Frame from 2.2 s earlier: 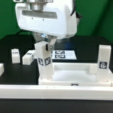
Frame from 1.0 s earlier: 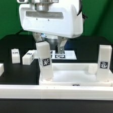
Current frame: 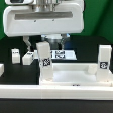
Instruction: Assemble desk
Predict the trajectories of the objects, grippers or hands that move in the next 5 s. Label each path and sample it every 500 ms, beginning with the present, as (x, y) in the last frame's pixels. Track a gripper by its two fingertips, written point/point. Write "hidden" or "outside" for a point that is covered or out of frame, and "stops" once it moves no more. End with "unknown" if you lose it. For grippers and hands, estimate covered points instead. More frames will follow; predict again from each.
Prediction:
white desk top: (76, 76) (76, 76) (76, 76) (76, 76) (76, 76) (76, 76) (76, 76) (76, 76) (76, 76) (74, 76) (72, 77)
white tagged desk leg: (104, 64) (104, 64) (104, 64) (104, 64) (104, 64) (104, 64) (104, 64) (104, 64) (104, 64) (103, 65) (101, 65)
gripper: (34, 51)/(57, 50) (38, 51)/(53, 50) (41, 51)/(51, 50) (41, 51)/(51, 50) (42, 50)/(51, 51) (45, 50)/(52, 52) (39, 50)/(58, 52) (36, 51)/(59, 52) (33, 54)/(56, 53) (32, 54)/(53, 52) (38, 54)/(48, 53)

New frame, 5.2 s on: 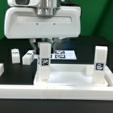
white tagged desk leg: (44, 61) (44, 62) (47, 62) (47, 63) stops
white desk top: (71, 77) (72, 77) (76, 76) stops
white tagged desk leg: (100, 65) (101, 65) (105, 64) stops
gripper: (39, 54)/(49, 53) (39, 54)/(49, 54) (42, 54)/(51, 55) (43, 55)/(50, 56) (37, 54)/(57, 56) (35, 55)/(58, 55) (36, 55)/(59, 54) (36, 57)/(55, 53) (41, 56)/(50, 54) (41, 56)/(51, 55) (41, 56)/(52, 56)

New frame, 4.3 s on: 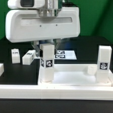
white desk top: (75, 76) (75, 77) (76, 77) (76, 77) (76, 77) (76, 77) (76, 77) (76, 77) (71, 77) (71, 76) (75, 77)
white tagged desk leg: (104, 65) (104, 65) (105, 65) (105, 66) (105, 66) (105, 66) (105, 66) (105, 66) (101, 65) (101, 64) (104, 65)
gripper: (41, 56)/(51, 55) (41, 56)/(51, 55) (43, 55)/(52, 56) (42, 55)/(54, 57) (37, 55)/(59, 57) (37, 56)/(60, 55) (36, 57)/(55, 54) (37, 57)/(51, 54) (41, 57)/(49, 55) (39, 57)/(50, 56) (43, 57)/(53, 57)

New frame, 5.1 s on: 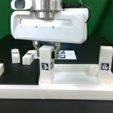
white desk top: (76, 77) (76, 77) (76, 77) (76, 77) (76, 77) (74, 77) (73, 77) (75, 77) (76, 77) stops
white tagged desk leg: (105, 65) (105, 66) (105, 66) (105, 66) (105, 66) (104, 66) (103, 66) (104, 66) (105, 65) stops
gripper: (43, 57)/(53, 58) (43, 56)/(53, 58) (39, 57)/(62, 58) (37, 58)/(61, 58) (36, 59)/(56, 56) (41, 58)/(52, 57) (42, 58)/(51, 57) (41, 58)/(52, 58) (43, 57)/(53, 58) (43, 57)/(51, 58) (42, 56)/(53, 59)

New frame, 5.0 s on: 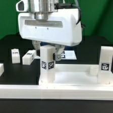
white tagged desk leg: (48, 64) (48, 64) (48, 64) (48, 64) (47, 64) (47, 64) (46, 64) (44, 63) stops
white desk top: (76, 77) (76, 77) (76, 77) (76, 77) (75, 77) (75, 77) (75, 76) (74, 75) (73, 76) stops
white tagged desk leg: (105, 65) (105, 65) (105, 65) (105, 65) (105, 66) (105, 66) (104, 65) (102, 64) (101, 66) stops
gripper: (42, 56)/(53, 59) (38, 56)/(59, 58) (37, 57)/(60, 57) (36, 59)/(58, 56) (38, 59)/(55, 57) (42, 58)/(52, 57) (42, 57)/(53, 57) (39, 57)/(48, 57) (37, 56)/(49, 57) (44, 45)/(62, 47) (45, 45)/(63, 47)

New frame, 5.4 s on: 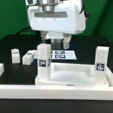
white tagged desk leg: (44, 63) (44, 63) (44, 63) (44, 63) (44, 63) (44, 63) (45, 65) (43, 64) (41, 64) (53, 63) (61, 63)
white desk top: (73, 76) (73, 76) (73, 76) (73, 76) (73, 76) (73, 76) (73, 77) (67, 75) (61, 73) (62, 71) (63, 70)
white tagged desk leg: (101, 66) (101, 66) (101, 66) (101, 66) (101, 66) (102, 66) (103, 66) (97, 62) (91, 59) (91, 54) (91, 52)
gripper: (48, 45)/(63, 48) (55, 47)/(62, 52) (63, 49)/(64, 54) (67, 53)/(67, 60) (65, 62)/(66, 70) (62, 64)/(63, 72) (63, 67)/(63, 68) (62, 67)/(63, 68) (52, 64)/(53, 65) (46, 64)/(47, 64) (44, 64)/(46, 64)

